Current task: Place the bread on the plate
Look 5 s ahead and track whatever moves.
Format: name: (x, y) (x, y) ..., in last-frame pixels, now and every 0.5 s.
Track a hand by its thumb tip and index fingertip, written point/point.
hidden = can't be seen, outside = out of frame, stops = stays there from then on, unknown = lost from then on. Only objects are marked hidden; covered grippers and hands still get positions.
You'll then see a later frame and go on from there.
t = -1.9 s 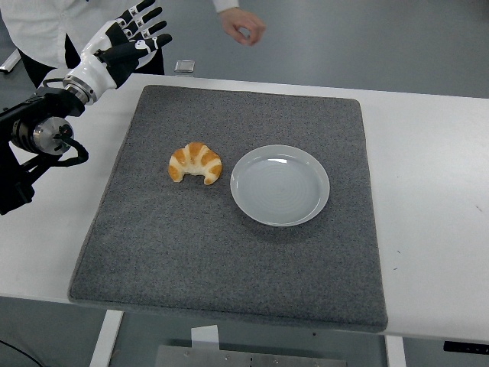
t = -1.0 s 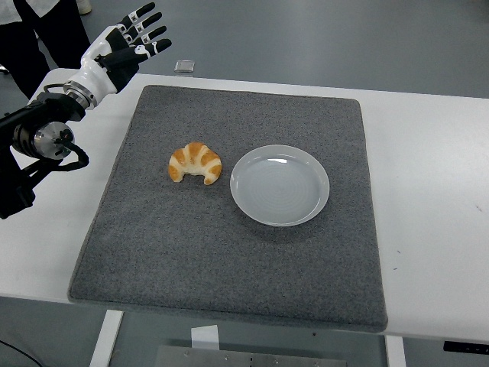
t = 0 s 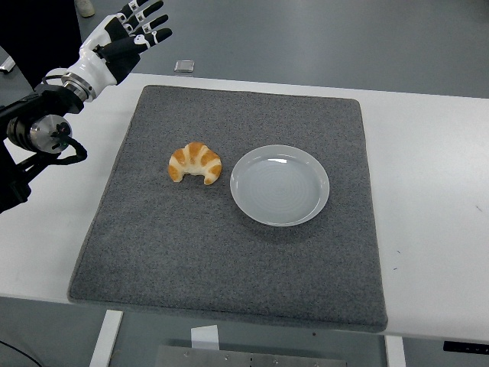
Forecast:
croissant: (195, 161) (195, 161) (195, 161) (195, 161) (195, 161) (195, 161) (195, 161) (194, 160) (195, 151) (190, 139) (134, 65)
black and white robot hand: (171, 31)/(167, 17) (174, 46)/(170, 12) (171, 91)/(181, 36) (174, 147)/(197, 89) (189, 169)/(210, 116) (200, 177)/(219, 126) (203, 181)/(220, 133) (200, 175)/(213, 146) (199, 162)/(212, 140) (194, 151)/(206, 129) (141, 78)/(152, 53)

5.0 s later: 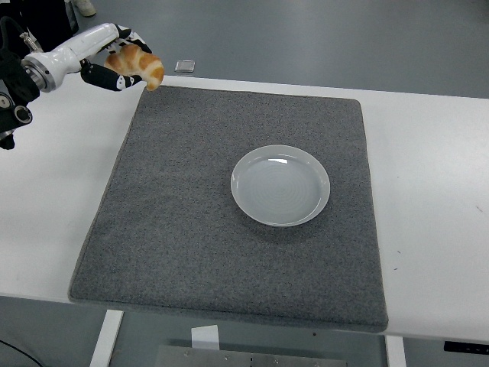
croissant: (134, 65) (194, 41) (268, 46) (291, 120) (278, 161) (270, 177) (267, 183) (267, 182) (265, 179) stops
black and white robot hand: (141, 78)/(152, 53) (199, 55)/(215, 30) (272, 60)/(291, 36) (294, 131)/(316, 111) (281, 171)/(301, 153) (273, 186)/(292, 169) (271, 194)/(290, 176) (271, 193)/(290, 171) (268, 194)/(294, 155) (268, 181)/(295, 125) (264, 126)/(279, 63)

